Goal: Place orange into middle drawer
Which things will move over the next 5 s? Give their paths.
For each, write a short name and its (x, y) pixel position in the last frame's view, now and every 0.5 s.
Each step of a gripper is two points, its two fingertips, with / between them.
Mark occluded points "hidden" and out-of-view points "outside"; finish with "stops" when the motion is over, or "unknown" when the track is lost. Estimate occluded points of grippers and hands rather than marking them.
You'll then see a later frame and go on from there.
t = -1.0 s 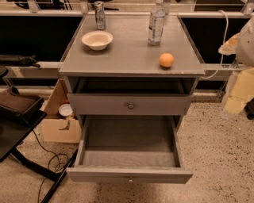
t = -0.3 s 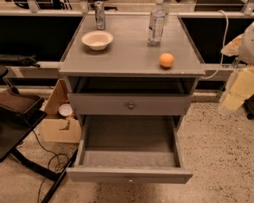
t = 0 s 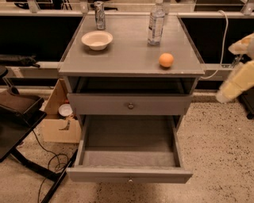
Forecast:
orange: (166, 60) (166, 60) (166, 60) (166, 60) (166, 60) (166, 60) (164, 61) (169, 54) (179, 43) (180, 65) (176, 82)
robot gripper with yellow fingers: (219, 99)/(229, 49) (194, 70)/(212, 37) (175, 52)/(196, 27) (161, 57)/(183, 33) (154, 63)/(174, 43) (152, 67)/(167, 52) (154, 65)/(159, 57) (160, 59)/(165, 50) (169, 49)/(175, 39) (170, 71)/(176, 60) (166, 88)/(172, 77)

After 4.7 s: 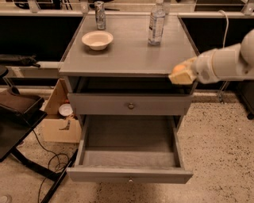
orange: (180, 72) (174, 87) (168, 101) (163, 113) (157, 124) (153, 135) (147, 145) (146, 147) stops
robot gripper with yellow fingers: (170, 79)/(176, 67) (164, 93)/(171, 81) (159, 107)/(166, 95) (154, 118)/(160, 107) (150, 129)/(155, 119) (146, 140)/(151, 130) (140, 149)/(146, 140) (140, 152)/(145, 143) (139, 153)/(145, 143) (137, 156)/(147, 142) (136, 162)/(150, 139)

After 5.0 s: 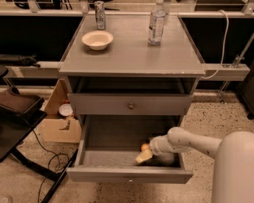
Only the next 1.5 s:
robot gripper with yellow fingers: (136, 162)/(150, 139) (136, 162)/(151, 138) (140, 161)/(154, 133) (144, 160)/(157, 129)

